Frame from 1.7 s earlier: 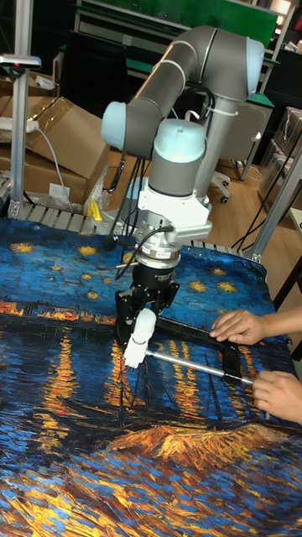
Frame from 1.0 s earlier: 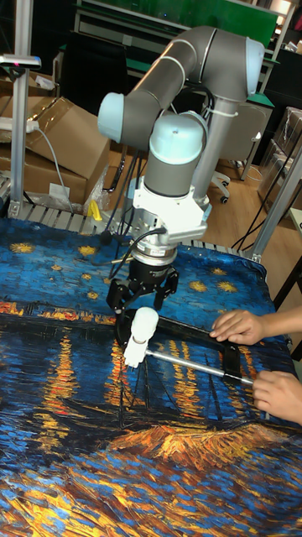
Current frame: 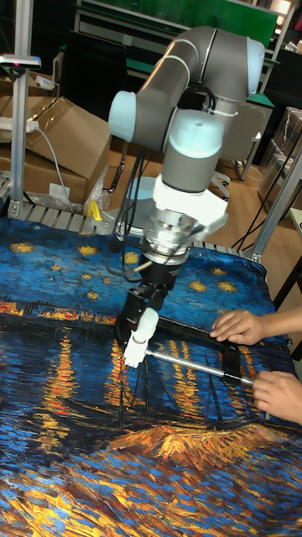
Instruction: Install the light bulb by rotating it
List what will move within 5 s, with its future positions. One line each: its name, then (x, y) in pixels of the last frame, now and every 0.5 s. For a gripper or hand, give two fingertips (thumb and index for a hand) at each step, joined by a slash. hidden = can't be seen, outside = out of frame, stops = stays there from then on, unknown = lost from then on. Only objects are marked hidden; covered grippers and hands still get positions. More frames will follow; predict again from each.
black two-finger gripper: (132, 330)/(153, 312) (136, 335)/(151, 315) (140, 339)/(149, 318) (140, 340)/(148, 321) (140, 341)/(147, 323) (140, 342)/(146, 325) (138, 340)/(149, 324) (136, 337)/(151, 324) (134, 333)/(154, 324) (132, 330)/(156, 324) (129, 330)/(158, 322)

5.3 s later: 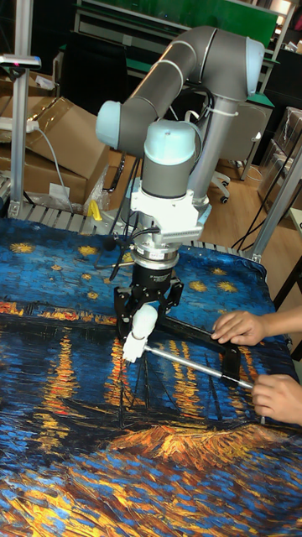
black two-finger gripper: (127, 330)/(159, 321) (129, 329)/(158, 317) (139, 330)/(159, 313) (138, 332)/(155, 314) (139, 335)/(151, 316) (140, 336)/(150, 317) (141, 337)/(149, 319) (142, 338)/(148, 321) (141, 339)/(148, 322) (139, 338)/(149, 323) (138, 338)/(150, 323)

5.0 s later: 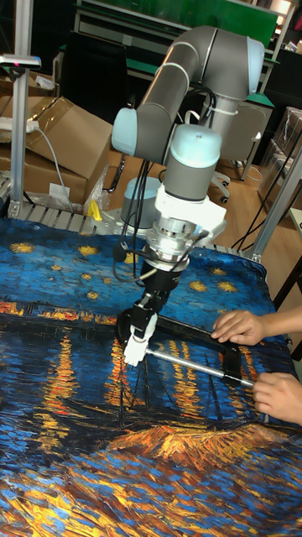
black two-finger gripper: (138, 338)/(150, 323) (134, 337)/(152, 323) (131, 335)/(155, 323) (129, 331)/(157, 322) (126, 327)/(159, 320) (126, 326)/(159, 316) (127, 327)/(157, 314) (132, 331)/(155, 316) (137, 335)/(153, 317) (140, 338)/(152, 319) (143, 341)/(150, 321)

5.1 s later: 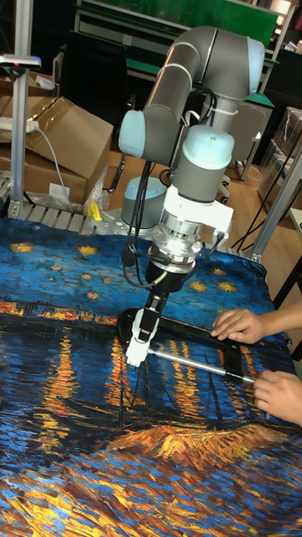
white light bulb: (145, 325) (145, 325) (145, 324) (147, 323) (150, 322) (152, 322) (152, 324) (154, 328) stops
white bulb socket: (138, 352) (138, 351) (137, 351) (139, 349) (142, 346) (143, 346) (145, 349) (146, 354) stops
black C-clamp: (193, 347) (193, 347) (193, 347) (195, 347) (198, 348) stops
black two-finger gripper: (143, 341)/(150, 321) (142, 339)/(151, 322) (140, 337)/(151, 322) (139, 335)/(157, 323) (138, 332)/(163, 325) (136, 327)/(168, 322) (133, 317)/(170, 310) (135, 308)/(165, 303) (134, 303)/(154, 300) (129, 299)/(141, 299) (126, 297)/(130, 298)
hand on the left: (229, 337)/(219, 338) (229, 337)/(219, 338) (229, 337)/(219, 338) (232, 338)/(222, 340) (235, 340)/(226, 342) (236, 340)/(227, 342) (233, 338)/(225, 340) (228, 338)/(216, 337) (225, 338)/(212, 336) stops
hand on the right: (260, 375)/(255, 385) (260, 375)/(255, 385) (260, 376)/(254, 386) (261, 379)/(256, 389) (263, 384)/(258, 394) (265, 385)/(260, 394) (268, 381)/(262, 390) (269, 377)/(263, 386) (244, 365)/(233, 375) (203, 346)/(182, 359) (170, 330)/(142, 346)

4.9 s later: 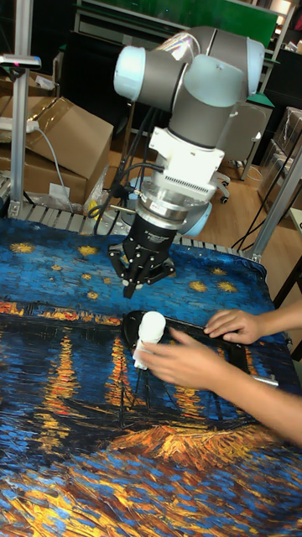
black two-finger gripper: (126, 297)/(130, 298) (123, 298)/(127, 299) (125, 301)/(129, 300) (135, 305)/(139, 301) (145, 309)/(149, 302) (149, 315)/(152, 304) (154, 323)/(157, 307) (155, 327)/(158, 310) (155, 332)/(157, 314) (153, 332)/(156, 315) (150, 331)/(155, 316)
hand on the right: (170, 330)/(142, 346) (229, 365)/(210, 375) (272, 392)/(260, 397) stops

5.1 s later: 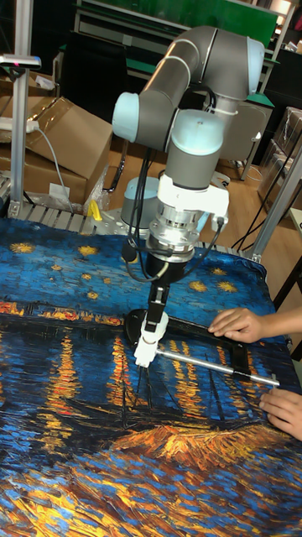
black two-finger gripper: (150, 331)/(155, 317) (149, 331)/(155, 316) (148, 330)/(156, 316) (147, 330)/(156, 315) (144, 328)/(158, 315) (141, 326)/(160, 314) (138, 323)/(162, 313) (134, 320)/(164, 311) (131, 318)/(167, 310) (138, 323)/(167, 311) (146, 329)/(167, 311)

